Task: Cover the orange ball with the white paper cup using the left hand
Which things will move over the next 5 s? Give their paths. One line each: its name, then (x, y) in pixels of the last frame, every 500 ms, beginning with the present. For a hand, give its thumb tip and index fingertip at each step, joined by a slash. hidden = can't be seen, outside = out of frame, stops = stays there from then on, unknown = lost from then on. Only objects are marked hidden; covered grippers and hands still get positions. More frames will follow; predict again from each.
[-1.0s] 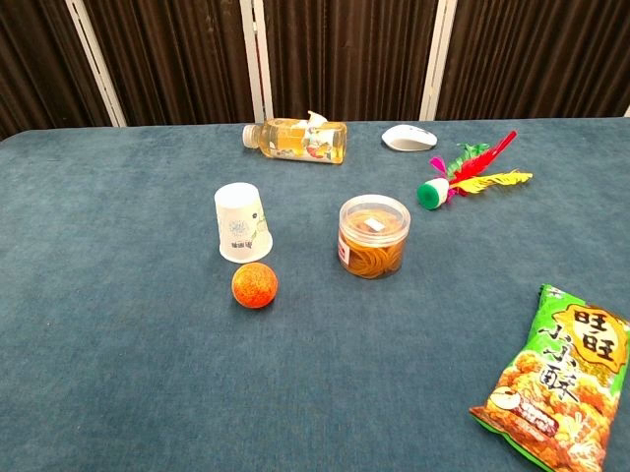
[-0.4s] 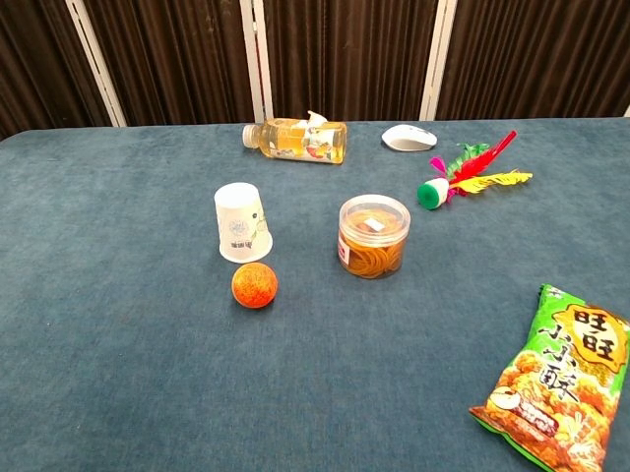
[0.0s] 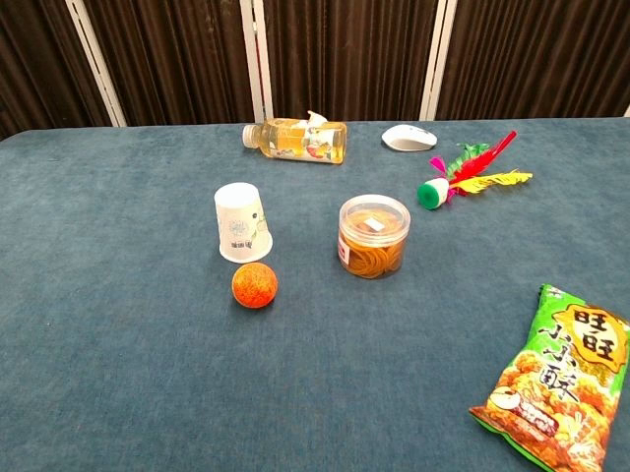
white paper cup: (242, 223) (242, 223) (242, 223) (242, 223) (239, 223) (257, 203) (244, 239) (244, 266) (247, 287) stops
five-fingered robot hand: outside (134, 196)/(164, 90) (226, 206)/(249, 130) (244, 222)/(262, 157) (247, 214)/(255, 174) (260, 189)/(273, 145) (245, 228)/(267, 178) (240, 255)/(266, 192) (195, 263)/(234, 162) (147, 250)/(187, 137) outside

